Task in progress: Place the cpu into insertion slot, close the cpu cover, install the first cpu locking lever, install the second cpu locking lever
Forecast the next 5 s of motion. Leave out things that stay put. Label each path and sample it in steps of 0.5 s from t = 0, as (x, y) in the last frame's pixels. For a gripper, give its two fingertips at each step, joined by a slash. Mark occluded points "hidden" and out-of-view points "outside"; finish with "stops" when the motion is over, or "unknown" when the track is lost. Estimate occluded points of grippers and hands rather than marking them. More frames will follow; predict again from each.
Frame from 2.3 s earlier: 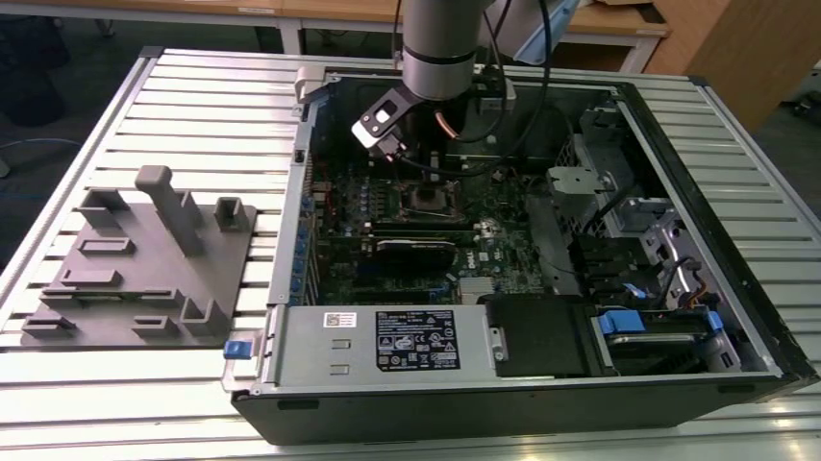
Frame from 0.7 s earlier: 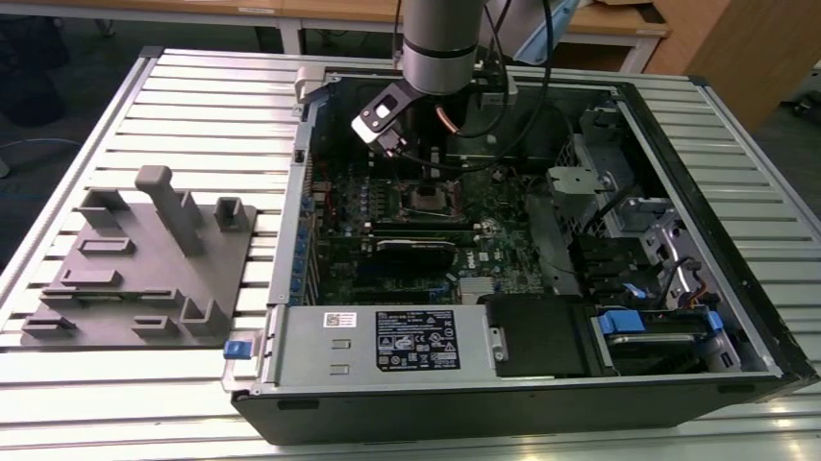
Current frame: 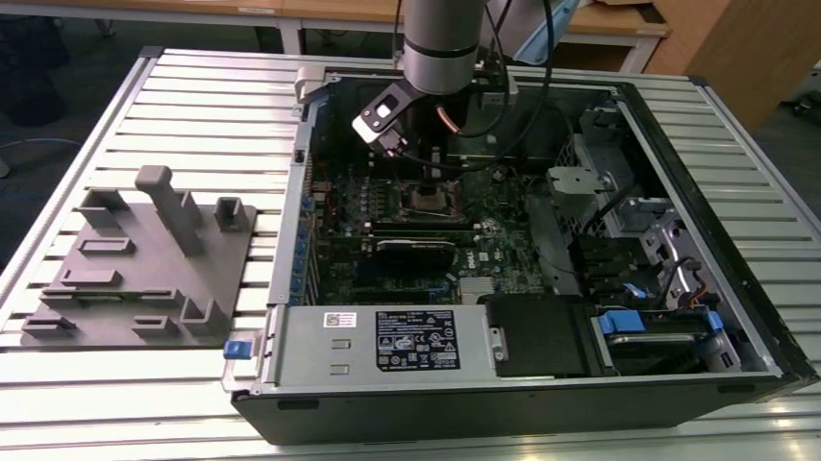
gripper: (427, 195)/(427, 195) (427, 194)/(427, 194) (428, 192)/(428, 192) (428, 192)/(428, 192) (428, 190)/(428, 190) (429, 187)/(429, 187) (429, 183)/(429, 183) (430, 181)/(430, 181) (430, 181)/(430, 180) (430, 178)/(430, 178) (431, 174)/(431, 174)

